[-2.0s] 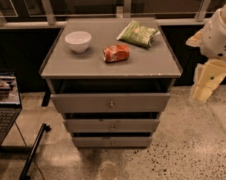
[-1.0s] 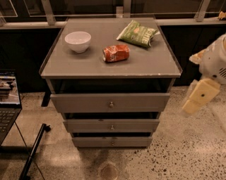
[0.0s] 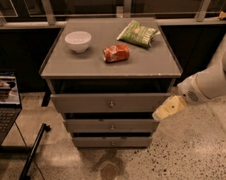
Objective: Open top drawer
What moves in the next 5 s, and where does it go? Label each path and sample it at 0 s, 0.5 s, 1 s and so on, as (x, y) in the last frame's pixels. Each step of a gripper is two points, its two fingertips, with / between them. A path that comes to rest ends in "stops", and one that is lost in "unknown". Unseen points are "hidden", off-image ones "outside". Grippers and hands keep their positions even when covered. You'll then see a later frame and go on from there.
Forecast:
robot gripper: (155, 118)/(154, 114) (157, 112)/(156, 109) (159, 106)/(159, 104) (160, 105)/(161, 103) (154, 105)/(155, 103) (150, 102)/(150, 99) (149, 95)/(150, 93) (148, 89)/(149, 87) (148, 88)/(149, 86) (149, 88)/(150, 86) (147, 89)/(148, 87)

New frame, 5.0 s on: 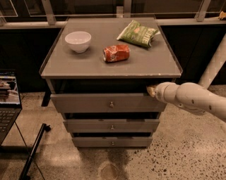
gray top drawer: (111, 94) (111, 95) (111, 96) (111, 97) (111, 98) (111, 99) (111, 99) stops
robot gripper: (147, 89)/(148, 87) (146, 90)/(147, 88) (149, 92)/(150, 90) (151, 94)/(151, 92) (153, 96)/(153, 93) (154, 98)/(154, 94) (154, 98)/(154, 95) (152, 98)/(152, 94) (149, 99)/(149, 95) (147, 100)/(147, 96) (144, 101)/(144, 98)

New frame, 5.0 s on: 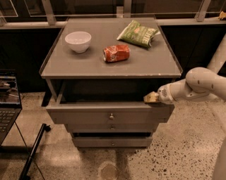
gray top drawer: (111, 101) (111, 102) (111, 104) stops
robot gripper: (144, 101)/(144, 98) (147, 105)/(147, 101) (150, 109)/(150, 105) (151, 111)/(151, 107) (150, 111)/(150, 108) (151, 113)/(151, 109) (153, 115)/(153, 110) (155, 117)/(155, 112) (152, 112)/(152, 108) (147, 106)/(146, 102) (145, 104)/(144, 99)

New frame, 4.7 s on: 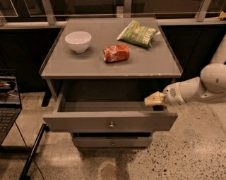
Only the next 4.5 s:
gray top drawer: (111, 105) (111, 105) (111, 105) (111, 105) (110, 107) (110, 111) (110, 114) stops
robot gripper: (145, 104)/(145, 100) (145, 104)/(144, 99) (143, 105)/(143, 101) (144, 108)/(143, 104) (148, 113)/(148, 109) (154, 119)/(154, 115) (154, 115)/(154, 111) (151, 110)/(151, 105) (148, 110)/(148, 105) (146, 110)/(145, 105)

